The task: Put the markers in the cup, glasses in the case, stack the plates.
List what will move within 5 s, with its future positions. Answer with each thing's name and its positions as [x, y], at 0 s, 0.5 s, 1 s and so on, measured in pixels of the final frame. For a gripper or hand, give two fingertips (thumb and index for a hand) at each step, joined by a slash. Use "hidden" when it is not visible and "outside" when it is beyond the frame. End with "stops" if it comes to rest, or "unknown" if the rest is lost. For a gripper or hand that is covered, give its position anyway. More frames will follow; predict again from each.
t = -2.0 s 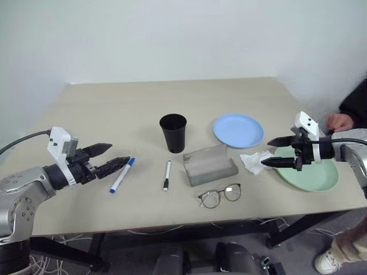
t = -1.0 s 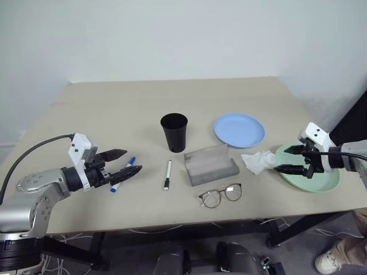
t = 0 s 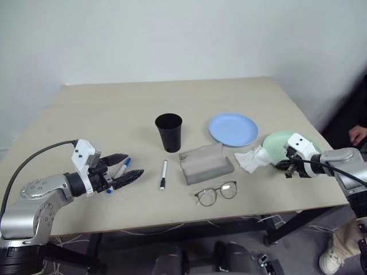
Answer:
green plate: [292, 151] [290, 143] [278, 123] [233, 116] [226, 123] [225, 127] [223, 127] [222, 127] [222, 127] [221, 127] [219, 127]
crumpled white tissue: [252, 159] [248, 156] [247, 157] [248, 158] [247, 157] [245, 157] [243, 156] [242, 157] [241, 157] [229, 144] [215, 124]
round eyeglasses: [217, 193] [212, 190] [212, 192] [213, 193] [212, 192] [211, 192] [210, 193] stops
grey glasses case: [205, 164] [201, 162] [200, 164] [201, 164] [200, 164] [198, 164] [197, 164] stops
blue-capped marker: [119, 175] [116, 175] [113, 179] [114, 179] [112, 180] [111, 181] [109, 182] [108, 183] [108, 183] [107, 184] [106, 185]
black-capped marker: [164, 175] [161, 174] [159, 176] [159, 176] [158, 177] [157, 177] [156, 178] stops
left gripper: [128, 155]/[144, 171] [129, 153]/[145, 168] [129, 152]/[145, 168] [128, 151]/[145, 166] [123, 154]/[142, 168] [124, 152]/[142, 165] [127, 150]/[144, 164] stops
right gripper: [279, 162]/[275, 166] [278, 151]/[276, 154] [266, 133]/[264, 136] [228, 130]/[227, 133] [221, 135]/[220, 140] [234, 124]/[228, 143] [245, 141]/[240, 160] [247, 149]/[241, 162] [244, 154]/[241, 159] [232, 143]/[231, 145] [219, 119]/[217, 123]
human hand on the right: [354, 144]/[351, 140] [360, 144]/[355, 138] outside outside outside [360, 139]/[357, 135] [355, 138]/[353, 134] [356, 140]/[353, 136] [356, 140]/[354, 136] [355, 140]/[352, 136] [353, 138]/[351, 134]

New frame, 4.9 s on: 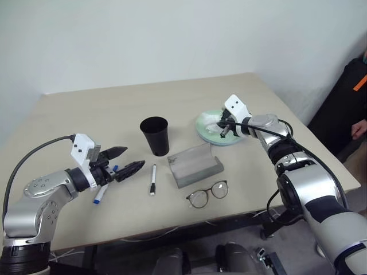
crumpled white tissue: [213, 122] [220, 132] [224, 134] stops
round eyeglasses: [208, 194] [206, 194] [208, 194] [208, 193] [208, 193] [208, 193] [211, 194] [209, 171] [200, 160] stops
left gripper: [128, 148]/[145, 162] [128, 149]/[146, 163] [158, 148]/[172, 164] [191, 161]/[199, 182] [205, 172]/[210, 194] [210, 182]/[213, 196] [212, 188]/[213, 192] [210, 167]/[210, 170] [201, 158]/[201, 160] [199, 161]/[200, 164] [199, 163]/[200, 166]
right gripper: [218, 121]/[217, 124] [226, 110]/[218, 121] [228, 118]/[221, 137] [231, 135]/[229, 157] [235, 138]/[232, 160] stops
human hand on the right: [354, 139]/[352, 135] [350, 138]/[348, 134] [352, 140]/[350, 135] [349, 139]/[348, 134] [349, 139]/[346, 135] [348, 142]/[345, 137] [349, 141]/[346, 137] [360, 153]/[356, 150] outside outside outside

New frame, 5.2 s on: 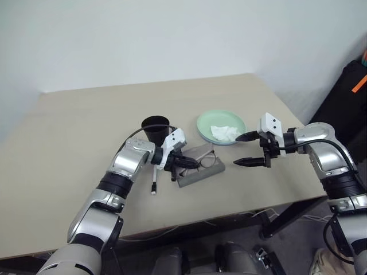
round eyeglasses: [198, 163] [196, 167] [198, 172] [198, 172] [198, 171] [197, 171] [197, 171] [197, 171] [198, 172] [198, 172] hidden
grey glasses case: [196, 165] [196, 165] [199, 166] [199, 166] [199, 166] [199, 166] [199, 166] [199, 166] [200, 166] [201, 170] [202, 175]
left gripper: [199, 164]/[200, 166] [197, 165]/[197, 167] [201, 174]/[202, 176] [200, 165]/[202, 174] [198, 152]/[202, 166] [195, 136]/[200, 143] [191, 133]/[197, 140] [194, 138]/[196, 141] [198, 142]/[199, 144] [202, 150]/[203, 153] [205, 161]/[206, 163]

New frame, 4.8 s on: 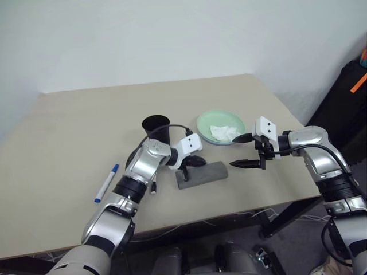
blue-capped marker: [107, 183] [107, 183] hidden [108, 182] [108, 182] [109, 181] [110, 181] [111, 181] [116, 175] [130, 144] [146, 125]
left gripper: [205, 161]/[206, 163] [204, 161]/[205, 164] [192, 157]/[193, 159] [156, 158]/[158, 160] [137, 161]/[142, 163] [123, 164]/[131, 167] [118, 166]/[128, 169] [122, 166]/[128, 168] [126, 160]/[130, 162] [136, 128]/[140, 130] [149, 108]/[153, 109]

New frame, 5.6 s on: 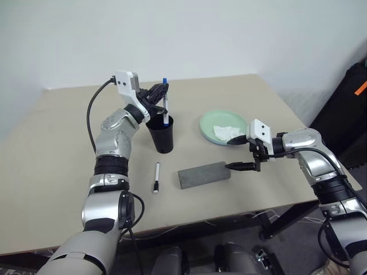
blue-capped marker: [166, 102] [167, 133] [157, 138] stops
black-capped marker: [157, 178] [157, 178] [156, 178] [156, 178] [157, 178] [157, 178] [154, 178] [140, 175] [119, 161] [115, 110] [141, 85]
left gripper: [163, 84]/[168, 85] [157, 81]/[174, 85] [142, 74]/[164, 88] [141, 135]/[161, 146] [148, 158]/[167, 166] [150, 166]/[165, 171] [154, 168]/[161, 170] [145, 163]/[148, 165] [125, 149]/[128, 151] [114, 97]/[118, 98] [138, 74]/[142, 74]

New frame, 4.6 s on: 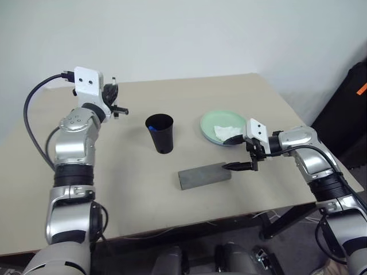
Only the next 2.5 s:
black-capped marker: [115, 97] [147, 82] [161, 93] [162, 103] [161, 129] [161, 135]
left gripper: [112, 85]/[117, 85] [144, 71]/[149, 71] [157, 80]/[162, 80] [159, 83]/[165, 84] [157, 82]/[168, 85] [150, 76]/[171, 84]

